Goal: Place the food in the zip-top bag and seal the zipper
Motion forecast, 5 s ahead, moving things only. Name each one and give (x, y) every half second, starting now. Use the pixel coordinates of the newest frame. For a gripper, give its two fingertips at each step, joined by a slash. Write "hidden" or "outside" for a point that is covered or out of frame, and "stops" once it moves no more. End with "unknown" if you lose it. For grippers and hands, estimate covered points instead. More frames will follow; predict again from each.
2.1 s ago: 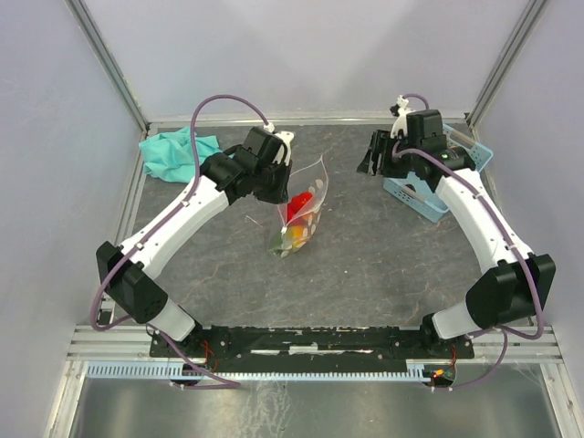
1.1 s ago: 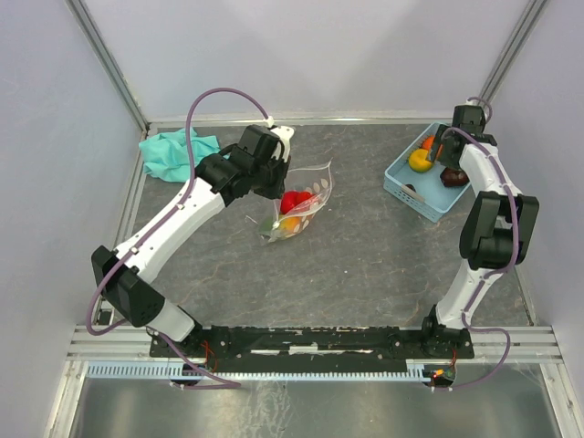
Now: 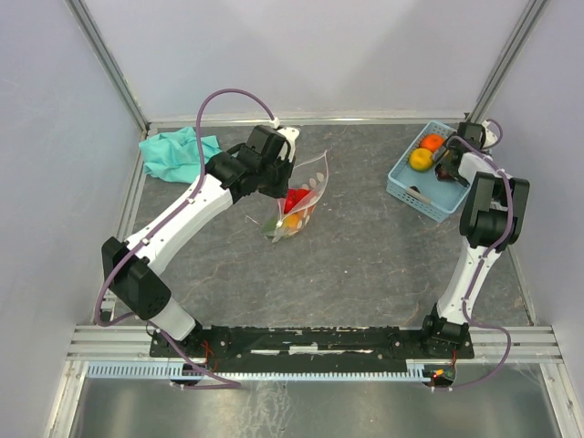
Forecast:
dark red apple: (448, 172) (448, 170) (448, 169) (406, 172) (357, 182) (326, 187) (309, 192) (308, 195) (302, 194) (296, 192) (292, 192)
robot's left gripper: (287, 191)/(287, 191) (287, 191)/(287, 191) (287, 191)/(287, 191) (290, 190)/(290, 190) (294, 191)/(294, 192) (298, 194)/(298, 194) (300, 196)/(301, 196) (301, 195)/(301, 195) (297, 196)/(297, 196) stops
robot's right gripper: (441, 162)/(461, 179) (439, 165)/(457, 180) (440, 157)/(461, 171) (398, 153)/(422, 164) (345, 165)/(368, 172) (305, 163)/(327, 167) (304, 183)/(326, 189) (297, 196)/(319, 197) (292, 197)/(317, 194) (303, 180)/(329, 174) (323, 191)/(339, 191)

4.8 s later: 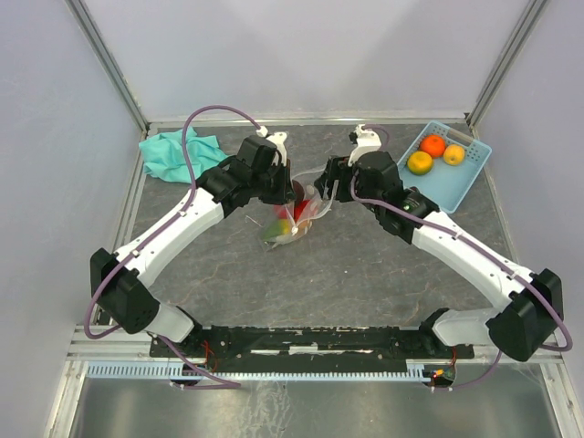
clear zip-top bag: (298, 205) (301, 202) (309, 194) (304, 198) (298, 201) (292, 203) stops
dark red apple: (293, 192) (295, 191) (305, 191) (293, 207) (282, 210) (272, 212) stops
yellow-green citrus fruit: (420, 162) (420, 162) (420, 162) (420, 162) (420, 162) (420, 162) (420, 163) (420, 163) (416, 166) (413, 176) (400, 163)
red bell pepper: (304, 210) (310, 207) (330, 198) (310, 205) (301, 205) (294, 205) stops
green-orange mango: (277, 230) (288, 229) (319, 226) (302, 235) (288, 235) (276, 235) stops
robot's left gripper: (296, 197)/(296, 197) (294, 197)/(294, 197) (274, 195)/(274, 195) (276, 195)/(276, 195) (276, 192)/(276, 192) (274, 190)/(275, 190) (276, 190)/(276, 190) (278, 188)/(278, 188) stops
robot's right gripper: (317, 181)/(339, 179) (328, 197)/(333, 197) (330, 168)/(330, 168) (327, 178)/(330, 178) (349, 157)/(371, 156) (400, 155)/(429, 155) (417, 171)/(444, 170) (409, 164)/(433, 158) (403, 169)/(422, 162) (397, 179)/(416, 173) (387, 163)/(410, 155)

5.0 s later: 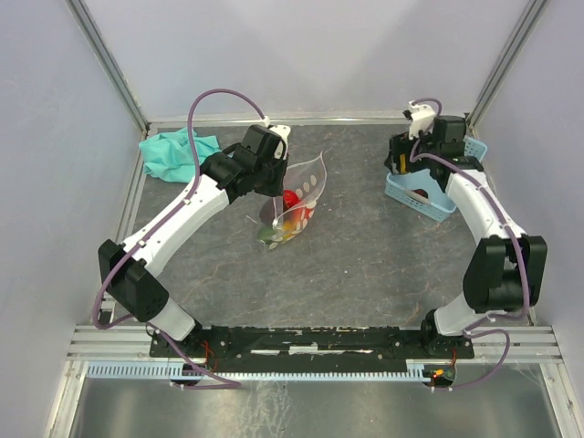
light blue basket: (436, 170) (436, 170) (436, 170) (436, 170) (436, 170) (436, 170) (436, 170) (436, 170) (425, 179) (411, 192) (411, 192)
yellow-green citrus fruit: (400, 162) (357, 165) (327, 173) (299, 180) (293, 187) stops
small dark fig: (420, 194) hidden hidden (421, 194) (421, 194) hidden hidden (421, 194) (411, 203) (391, 219) (391, 219)
robot's right gripper: (386, 162)/(409, 155) (339, 168)/(360, 155) (294, 179)/(311, 163) (290, 188)/(308, 175) (287, 177)/(309, 165) (305, 172)/(330, 158) (366, 180)/(394, 172) (380, 189)/(406, 184) (363, 202)/(389, 201) (346, 206)/(372, 203) (390, 198)/(413, 197)

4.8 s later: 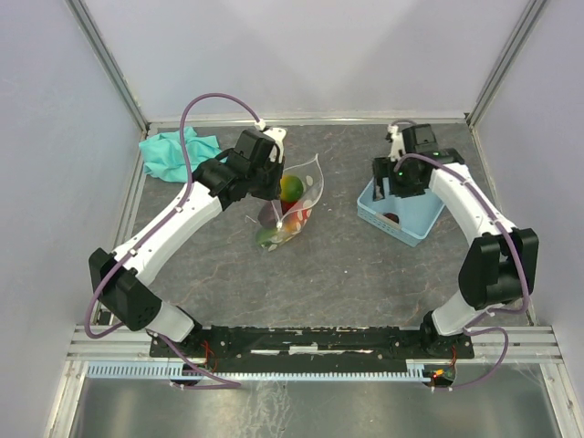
small dark fig: (391, 219) (391, 219) (392, 219) (392, 220) (388, 205) (345, 189) hidden hidden hidden hidden hidden
robot's right gripper: (374, 199)/(399, 196) (387, 208)/(406, 208) (380, 221)/(398, 222) (382, 224)/(397, 225) (383, 204)/(399, 205) (334, 183)/(350, 182) (296, 182)/(310, 183) (287, 191)/(308, 195) (301, 188)/(325, 187) (356, 174)/(385, 172) (396, 172)/(426, 172)

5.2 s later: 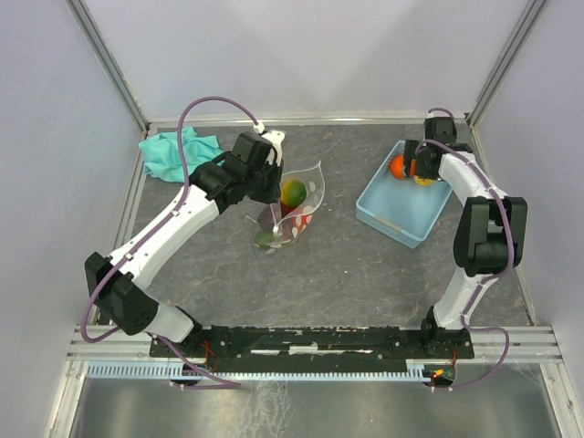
small yellow fruit: (424, 175) (425, 176) (426, 176) (427, 174) (391, 175) (342, 174) (302, 178) (294, 194) (295, 206) (292, 208) (290, 210)
green-orange mango: (273, 238) (273, 238) (273, 238) (273, 238) (273, 238) (273, 238) (273, 238) (271, 238) (268, 237) (264, 236) (262, 235)
robot's right gripper: (409, 176)/(438, 178) (416, 171)/(440, 178) (419, 174)/(438, 179) (419, 172)/(438, 177) (381, 171)/(402, 174) (327, 175)/(347, 176) (292, 176)/(310, 174) (284, 193)/(302, 191) (287, 212)/(305, 206) (286, 219)/(306, 210) (285, 205)/(311, 195)

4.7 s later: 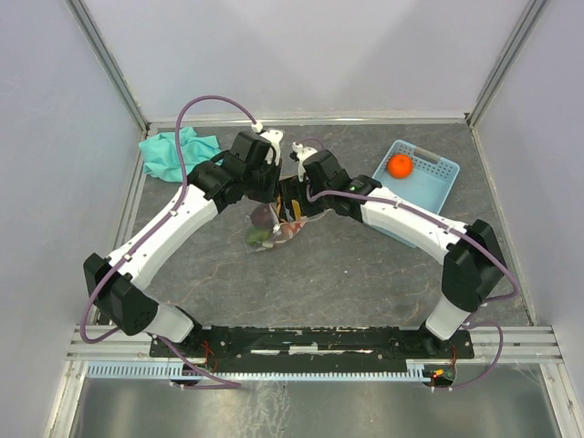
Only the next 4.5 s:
clear zip-top bag: (285, 214) (284, 212) (284, 211) (295, 203) (297, 201) (291, 204) (282, 210) stops
dark red apple: (263, 216) (263, 216) (263, 216) (281, 211) (286, 208) (276, 209) (264, 211) stops
yellow-green citrus fruit: (289, 195) (290, 194) (291, 193) (301, 186) (303, 185) (296, 190) (290, 197) stops
small yellow fruit: (291, 209) (290, 210) (290, 212) (300, 203) (299, 208) (287, 225) (272, 234) stops
red bell pepper: (289, 224) (289, 223) (288, 223) (308, 214) (310, 210) (296, 211) (285, 217) stops
green-orange mango: (262, 235) (261, 235) (261, 235) (285, 236) (289, 238) (273, 240) (256, 238) (253, 235) stops
robot's left gripper: (278, 194)/(278, 194) (278, 194)/(278, 194) (278, 194)/(278, 194) (268, 192)/(268, 192) (264, 191)/(264, 191) stops
robot's right gripper: (282, 214)/(307, 205) (302, 194)/(328, 188) (318, 214)/(326, 215) (327, 191)/(327, 191) (311, 193)/(311, 193) (323, 189)/(323, 189) (327, 178)/(345, 175) (370, 171)/(400, 166) (392, 168)/(420, 167) (389, 172)/(413, 169)

